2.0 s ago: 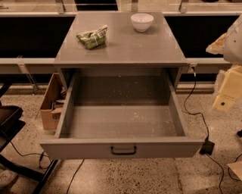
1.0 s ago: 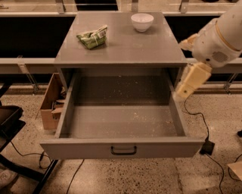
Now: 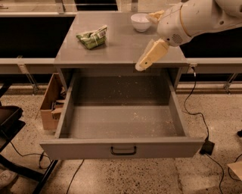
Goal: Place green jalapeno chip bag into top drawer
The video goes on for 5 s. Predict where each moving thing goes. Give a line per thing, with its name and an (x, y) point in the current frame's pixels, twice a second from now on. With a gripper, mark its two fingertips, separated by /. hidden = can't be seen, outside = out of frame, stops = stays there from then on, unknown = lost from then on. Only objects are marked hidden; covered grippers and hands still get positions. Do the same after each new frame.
robot gripper with yellow fingers: (138, 69)/(147, 17) (130, 64)/(139, 18) (121, 56)/(130, 18) (118, 56)/(127, 20) (118, 56)/(126, 20) (112, 51)/(123, 16) (107, 46)/(121, 14) (101, 47)/(117, 18) (96, 46)/(113, 21) (93, 46)/(108, 25) (91, 46)/(103, 29)

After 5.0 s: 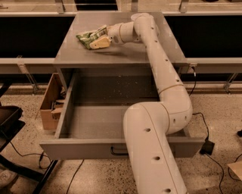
green jalapeno chip bag: (93, 38) (87, 38) (87, 38) (86, 37) (87, 33) (93, 25) (103, 18) hidden hidden (140, 51) (139, 64)
robot gripper with yellow fingers: (91, 46)/(103, 29) (92, 41)/(97, 33) (93, 38)/(96, 34) (92, 37)/(95, 34) (93, 32)/(96, 29) (99, 22)/(101, 18) (107, 10)/(109, 6) outside outside (149, 46)/(152, 41) (147, 59)/(150, 55)

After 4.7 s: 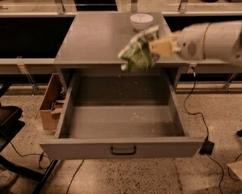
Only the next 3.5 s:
green jalapeno chip bag: (140, 51) (138, 70) (137, 89) (137, 90) (145, 87) (147, 103) (148, 108) (148, 108)
robot gripper with yellow fingers: (149, 46)/(152, 41) (146, 66)/(149, 62) (144, 87)/(146, 82) (143, 87)/(146, 82) (138, 92)/(150, 78) (137, 94)/(157, 75) (139, 89)/(160, 67) (148, 81)/(169, 56)

